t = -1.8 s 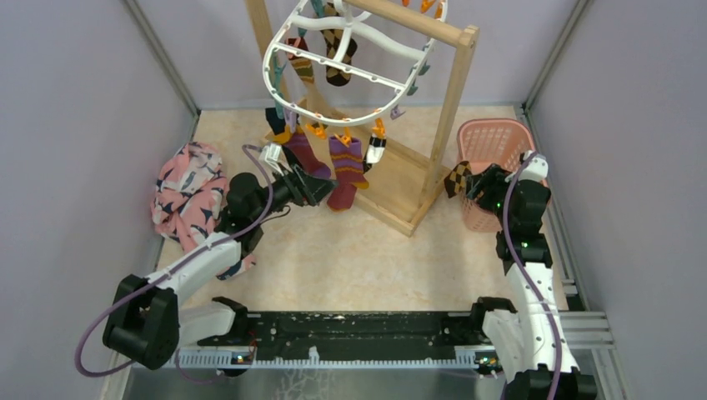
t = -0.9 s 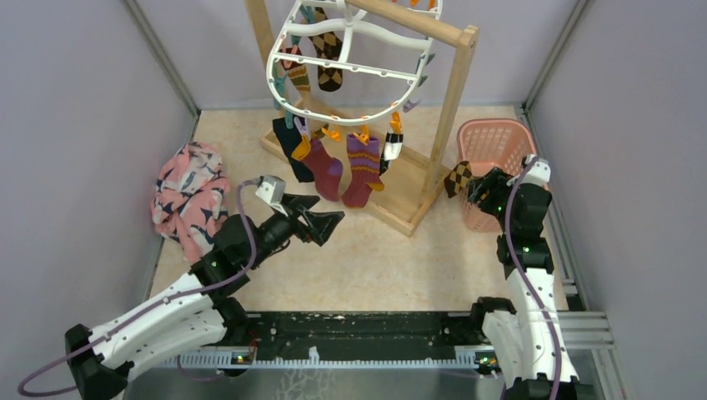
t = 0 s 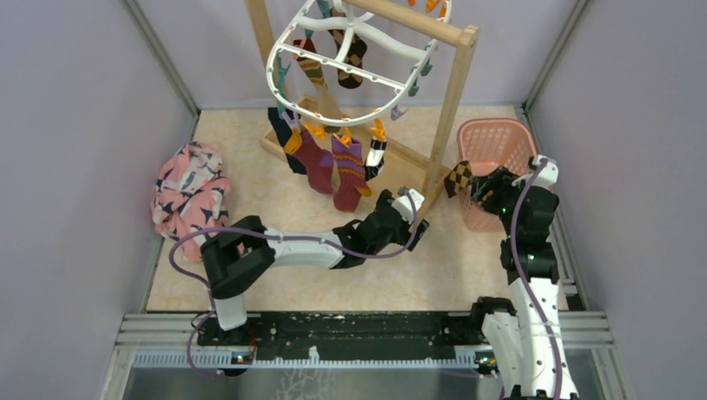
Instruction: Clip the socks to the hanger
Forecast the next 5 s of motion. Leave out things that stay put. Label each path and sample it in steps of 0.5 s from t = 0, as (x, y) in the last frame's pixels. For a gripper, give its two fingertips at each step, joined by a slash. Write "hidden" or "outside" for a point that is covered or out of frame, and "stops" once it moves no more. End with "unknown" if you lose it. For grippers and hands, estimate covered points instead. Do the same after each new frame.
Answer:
brown argyle sock: (349, 53) (356, 53) (361, 53) (363, 52) (365, 52) (367, 51) (369, 51) (371, 50) (373, 50) stops
brown striped sock: (312, 69) (315, 66) (318, 64) (319, 64) (321, 63) (322, 63) (324, 62) (325, 62) stops
dark navy sock: (285, 140) (282, 135) (281, 131) (281, 129) (281, 127) (281, 124) (281, 122) (281, 119) (281, 117) stops
maroon sock with purple toe: (312, 159) (306, 156) (302, 153) (300, 151) (298, 148) (297, 145) (295, 143) (293, 140) (292, 137) (290, 135) (288, 132)
purple striped maroon sock: (349, 173) (339, 173) (334, 173) hidden hidden hidden hidden hidden hidden hidden hidden
black and white sock: (374, 158) (365, 161) (360, 162) hidden hidden hidden hidden hidden hidden hidden hidden
left gripper: (420, 217)/(428, 225) (413, 208)/(421, 218) (407, 201)/(416, 212) (403, 196)/(412, 208) (398, 191)/(409, 203) (394, 187)/(405, 199) (390, 182)/(401, 194) (386, 177)/(398, 190) (381, 172)/(394, 186) (377, 167)/(391, 181) (373, 162)/(387, 177)
right gripper: (474, 180)/(472, 197) (472, 180)/(470, 197) (468, 179)/(466, 195) (461, 175)/(459, 191) (454, 172)/(452, 187) (447, 168)/(445, 183) (440, 165)/(438, 179) (433, 161)/(431, 175) (425, 158)/(424, 171) (418, 154)/(417, 167) (411, 151)/(409, 163)

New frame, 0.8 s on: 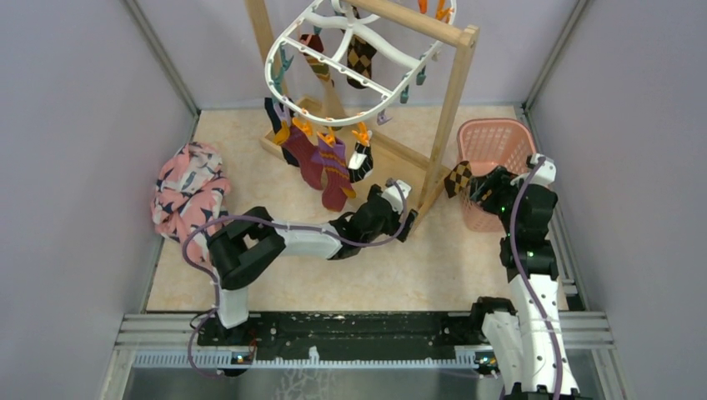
brown argyle sock: (360, 53) (362, 53) (364, 52) (366, 52) (368, 51) (370, 51) (372, 50) (374, 50) (376, 49) stops
brown striped sock: (317, 64) (319, 64) (320, 63) (322, 63) (323, 63) (325, 62) (326, 62) (328, 62) stops
dark navy sock: (281, 133) (281, 130) (281, 128) (281, 125) (281, 123) (281, 120) (281, 118) (281, 115) (281, 113) stops
maroon sock with purple toe: (303, 155) (301, 152) (299, 149) (298, 147) (296, 144) (294, 141) (292, 139) (291, 136) (289, 133) (287, 130) (286, 128)
left gripper: (409, 203)/(418, 214) (404, 198)/(414, 210) (400, 194)/(410, 205) (396, 189)/(407, 201) (392, 184)/(403, 196) (388, 179)/(399, 192) (383, 174)/(396, 188) (379, 169)/(392, 183) (375, 165)/(389, 179) (371, 160)/(385, 174) (366, 155)/(381, 170)
right gripper: (472, 180)/(470, 197) (465, 177)/(462, 193) (457, 173)/(455, 189) (450, 170)/(448, 185) (443, 166)/(441, 181) (436, 163)/(434, 176) (429, 159)/(427, 172) (422, 156)/(420, 168) (414, 152)/(413, 164) (407, 149)/(406, 160) (400, 145)/(398, 156)

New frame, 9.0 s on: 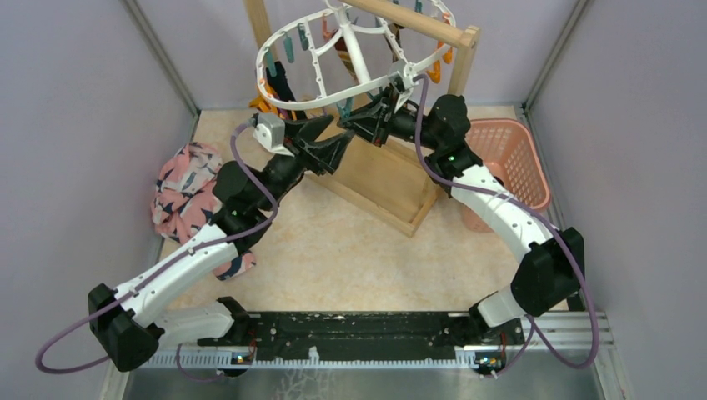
brown argyle sock: (395, 44) (395, 48) (394, 53) (393, 57) (393, 60) (372, 54) (352, 50) (342, 53) (345, 52) (348, 51) (351, 48)
brown striped sock: (345, 57) (350, 60) (355, 63) (360, 66) (345, 71) (327, 65) (310, 62) (304, 68) (308, 65) (312, 61) (313, 58)
dark navy sock: (281, 88) (281, 86) (282, 84) (283, 82) (280, 88) (271, 104) (267, 120) (272, 130) (271, 126) (269, 123) (267, 117)
maroon sock with purple toe: (272, 106) (270, 104) (269, 102) (268, 100) (271, 107) (280, 128) (290, 146) (300, 154) (297, 151) (293, 148) (290, 144)
purple striped maroon sock: hidden hidden hidden hidden hidden hidden (322, 166) (340, 173) (335, 172) (330, 170) (324, 170)
black and white sock: hidden hidden hidden hidden hidden hidden (349, 157) (365, 159) (360, 158) (354, 158) (349, 157)
left gripper: (333, 116)/(352, 134) (329, 113)/(350, 130) (325, 110)/(348, 127) (321, 108)/(346, 123) (326, 113)/(353, 130) (311, 127)/(338, 147) (299, 139)/(325, 161) (292, 143)/(319, 165) (289, 146)/(318, 168) stops
right gripper: (342, 117)/(341, 124) (348, 119)/(346, 128) (353, 120)/(350, 132) (358, 121)/(354, 136) (376, 124)/(363, 136) (371, 117)/(364, 128) (376, 110)/(371, 120) (402, 105)/(388, 114) (391, 110)/(377, 119) (380, 115)/(367, 122) (371, 114)/(359, 121)

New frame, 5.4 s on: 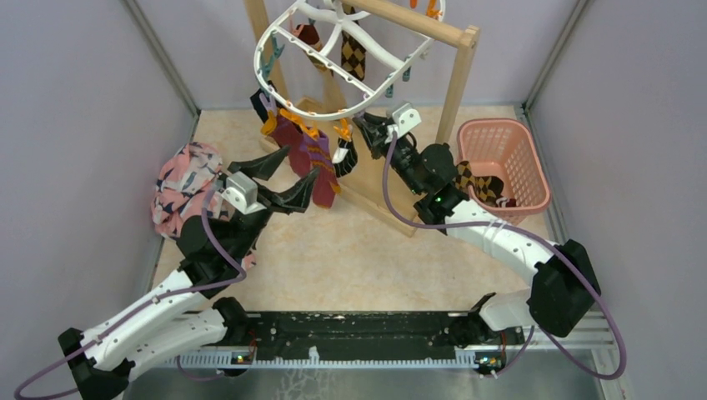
white round clip hanger: (348, 44) (351, 47) (353, 50) (357, 50) (358, 51) (360, 52) (363, 53) (367, 55) (362, 57) stops
brown argyle sock: (353, 46) (361, 50) (369, 53) (374, 51) (371, 51) (374, 53) (379, 56) (384, 57) (388, 60) (384, 62) (393, 63)
brown striped sock: (315, 55) (323, 58) (332, 61) (334, 60) (330, 60) (334, 63) (340, 66) (346, 66) (343, 66) (341, 66) (348, 68)
dark navy sock: (265, 113) (266, 108) (266, 104) (268, 104) (268, 104) (272, 104) (276, 103) (278, 100) (276, 88) (277, 83) (282, 85)
maroon sock with purple toe: (287, 141) (283, 137) (279, 133) (281, 133) (282, 135) (285, 136) (287, 137) (289, 135) (285, 129) (282, 123) (285, 128)
purple striped maroon sock: (320, 169) (310, 166) (299, 164) (302, 162) (304, 163) (307, 165) (310, 167) (314, 173) (312, 162) stops
black and white sock: (345, 157) (334, 156) (323, 156) (325, 154) (329, 154) (330, 153) (331, 150) (343, 141) (330, 136) (334, 130) (336, 129)
left gripper: (288, 148)/(318, 170) (300, 148)/(328, 172) (312, 147)/(337, 173) (326, 137)/(349, 167) (332, 125)/(350, 158) (342, 127)/(354, 158) (351, 131)/(359, 159) (356, 122)/(365, 146) (353, 117)/(362, 142) (355, 118)/(363, 139) (359, 121)/(363, 133)
right gripper: (363, 113)/(353, 119) (358, 117)/(351, 124) (353, 121)/(349, 129) (358, 123)/(355, 132) (364, 123)/(360, 132) (367, 124)/(363, 133) (369, 126)/(365, 135) stops

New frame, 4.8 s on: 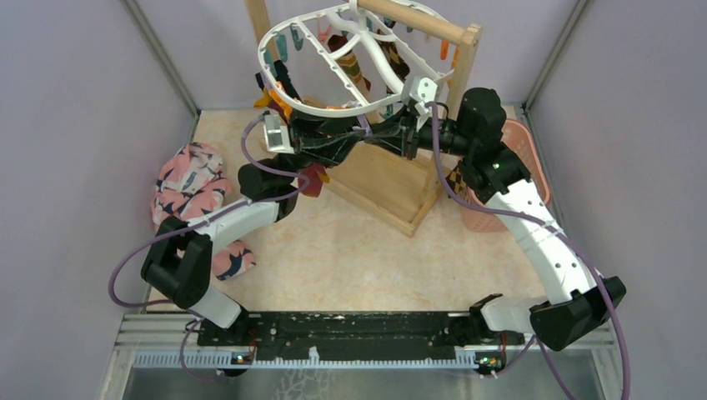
white round clip hanger: (359, 57) (361, 60) (360, 61) (362, 60) (363, 60) (364, 58) (366, 57) (374, 56) (379, 54) stops
brown argyle sock: (394, 62) (392, 65) (395, 66) (397, 64) (398, 64) (399, 61) (396, 55) (403, 58) (414, 56) stops
brown striped sock: (349, 66) (347, 70) (347, 71) (345, 71) (349, 71) (348, 71) (353, 69) (361, 64) (369, 60) stops
dark navy sock: (281, 84) (283, 87) (276, 88) (285, 87) (278, 88) (282, 87) (279, 88) (291, 88) (301, 84) stops
maroon sock with purple toe: (283, 124) (289, 135) (287, 133) (291, 136) (289, 135) (288, 133) (287, 131) (292, 129) stops
right gripper: (370, 128)/(366, 138) (372, 127)/(367, 139) (383, 122)/(372, 142) (373, 123)/(361, 145) (370, 120)/(359, 136) (366, 124)/(360, 135) stops

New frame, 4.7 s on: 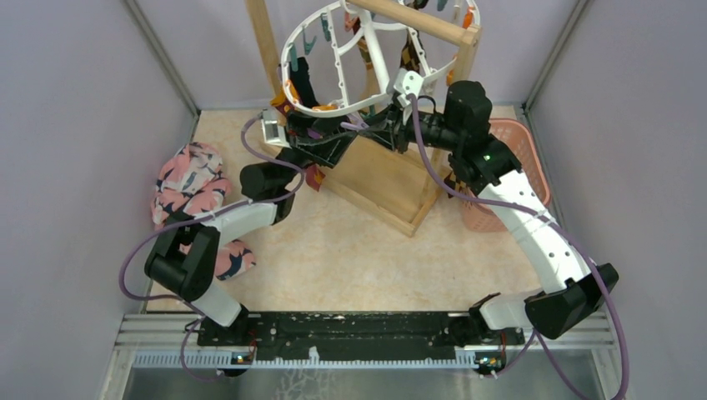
dark navy sock: (300, 82) (300, 80) (299, 77) (295, 76) (292, 75) (288, 74) (284, 71) (289, 76) (289, 76) (294, 72) (296, 69)
left gripper: (347, 118)/(357, 135) (346, 118)/(355, 133) (346, 118)/(353, 131) (348, 119)/(353, 127) (349, 119)/(354, 124) (351, 121)/(357, 134) (351, 122)/(361, 147) (347, 126)/(357, 154) (348, 123)/(358, 147) (349, 118)/(358, 140) (353, 115)/(360, 136)
right gripper: (365, 123)/(359, 131) (363, 124)/(358, 134) (362, 126)/(357, 136) (363, 127)/(358, 136) (363, 128)/(359, 137) (363, 131)/(358, 140) (363, 134)/(359, 143) (363, 140)/(359, 147) (364, 138)/(360, 145) stops

